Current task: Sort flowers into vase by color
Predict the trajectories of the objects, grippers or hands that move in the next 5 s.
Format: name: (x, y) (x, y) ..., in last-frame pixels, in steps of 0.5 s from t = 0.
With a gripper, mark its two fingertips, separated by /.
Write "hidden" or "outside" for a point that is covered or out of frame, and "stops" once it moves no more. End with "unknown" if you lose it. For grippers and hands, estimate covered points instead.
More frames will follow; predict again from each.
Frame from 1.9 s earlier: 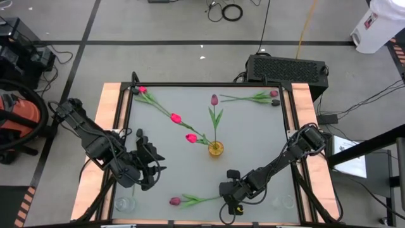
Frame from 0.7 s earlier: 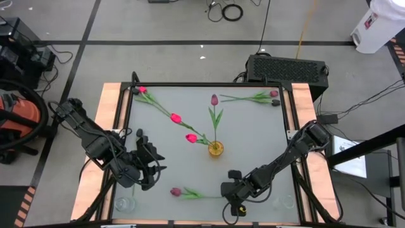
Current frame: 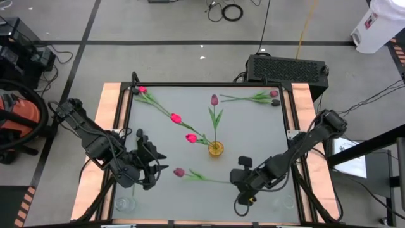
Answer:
purple tulip: (196, 177) (203, 165) (207, 157) (206, 156) (200, 152) (196, 134) (194, 130) (194, 127) (193, 123) stops
robot's left gripper: (166, 158)/(168, 166) (168, 154)/(170, 162) (171, 148)/(173, 155) (168, 140)/(171, 148) (168, 135)/(170, 143) (170, 134)/(172, 143) (173, 127)/(174, 136) (174, 121)/(176, 130) (180, 119)/(181, 128) (183, 113)/(184, 122) (185, 108)/(186, 117)
robot's right gripper: (233, 183)/(233, 183) (241, 174)/(241, 174) (245, 167)/(245, 167) (246, 166)/(246, 166) (240, 163)/(240, 163) (232, 154)/(232, 154) (228, 150)/(228, 150) (228, 149)/(228, 149) (227, 147)/(227, 147) stops

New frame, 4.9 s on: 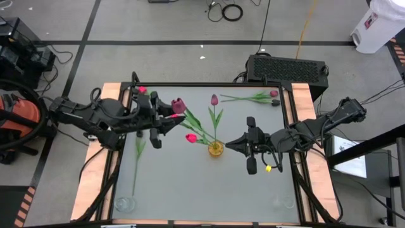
purple tulip: (193, 121) (193, 121) (192, 122) (189, 124) (189, 124) (190, 124) (191, 124) (197, 126) (205, 128) stops
robot's left gripper: (185, 109)/(186, 117) (185, 106)/(186, 115) (187, 109)/(188, 117) (188, 110)/(188, 116) (188, 113)/(188, 113) (188, 114)/(188, 114) (188, 115)/(188, 115) (197, 118)/(197, 118) (206, 121)/(206, 121) (206, 119)/(206, 119) (207, 116)/(207, 116)
robot's right gripper: (226, 145)/(226, 145) (226, 146)/(226, 146) (225, 146)/(225, 145) (220, 150)/(220, 150) (220, 148)/(220, 148) (219, 147)/(219, 146) (217, 144)/(218, 137) (215, 137)/(216, 129) (219, 133)/(221, 124) (220, 131)/(221, 123) (218, 133)/(219, 126)

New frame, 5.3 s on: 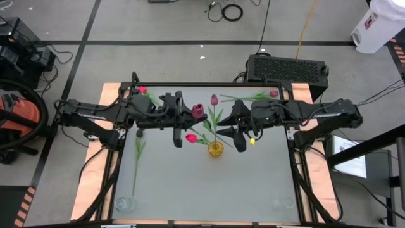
purple tulip: (208, 126) (206, 127) (207, 128) (208, 126) (209, 124) (209, 124) (209, 125) (208, 129) (208, 130) (207, 127) (213, 115)
robot's left gripper: (207, 116)/(207, 116) (207, 115)/(207, 115) (207, 119)/(207, 119) (207, 115)/(207, 115) (207, 114)/(207, 114) (207, 115)/(207, 115) (207, 115)/(207, 115) (207, 116)/(207, 117) (207, 118)/(207, 119) (204, 126)/(204, 128) (202, 125)/(202, 131)
robot's right gripper: (217, 133)/(217, 126) (212, 137)/(212, 130) (216, 135)/(216, 128) (215, 135)/(215, 128) (215, 135)/(215, 128) (215, 135)/(215, 128) (215, 136)/(215, 135) (211, 141)/(211, 141) (211, 142)/(211, 142) (212, 141)/(212, 141) (221, 128)/(221, 128)

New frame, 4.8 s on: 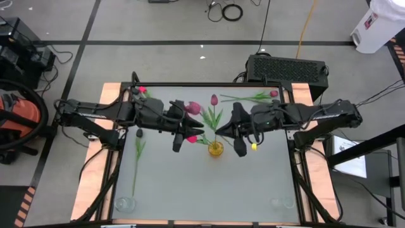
purple tulip: (207, 120) (221, 107) (227, 104) (224, 115) (223, 119) (220, 117) (216, 116) (213, 116) (210, 118) (207, 121) (206, 122)
robot's left gripper: (203, 126)/(203, 131) (190, 123)/(191, 128) (174, 123)/(175, 128) (169, 126)/(170, 131) (164, 134)/(166, 139) stops
robot's right gripper: (216, 132)/(216, 132) (227, 120)/(227, 120) (231, 115)/(231, 115) (221, 127)/(221, 127) (221, 130)/(221, 130) (218, 127)/(218, 127) (213, 126)/(213, 126) (210, 127)/(210, 127) (210, 127)/(210, 127) (207, 131)/(207, 131) (207, 132)/(207, 132)

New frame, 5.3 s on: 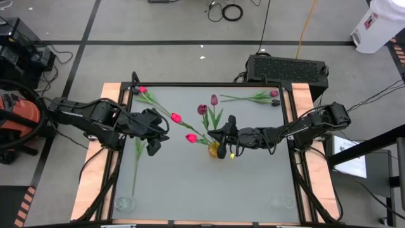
purple tulip: (206, 122) (202, 124) (198, 127) stops
robot's left gripper: (167, 133)/(169, 138) (167, 133)/(169, 138) (167, 133)/(169, 137) (165, 131)/(167, 136) (158, 120)/(160, 125) (147, 108)/(148, 110) (142, 106)/(142, 106) (141, 104)/(141, 105) (139, 95)/(139, 95) stops
robot's right gripper: (208, 133)/(208, 132) (207, 134)/(208, 131) (211, 128)/(213, 122) (227, 120)/(228, 114) (245, 110)/(245, 107) (251, 104)/(251, 104) (251, 102)/(251, 102) (253, 97)/(253, 97) (268, 82)/(268, 82) (279, 77)/(279, 77) (268, 83)/(268, 83)

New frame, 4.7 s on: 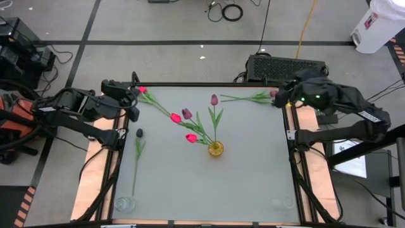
robot's left gripper: (139, 93)/(140, 93) (140, 95)/(140, 95) (140, 96)/(140, 97) (141, 97)/(141, 97) (141, 97)/(142, 97) (143, 99)/(143, 99) (144, 100)/(144, 101) (145, 102)/(145, 103) stops
robot's right gripper: (276, 82)/(276, 82) (265, 83)/(265, 83) (267, 82)/(269, 82) (259, 86)/(264, 84) (255, 94)/(258, 88) (252, 99)/(255, 94) (249, 100)/(252, 94) (253, 100)/(255, 94) (249, 97)/(252, 92) stops

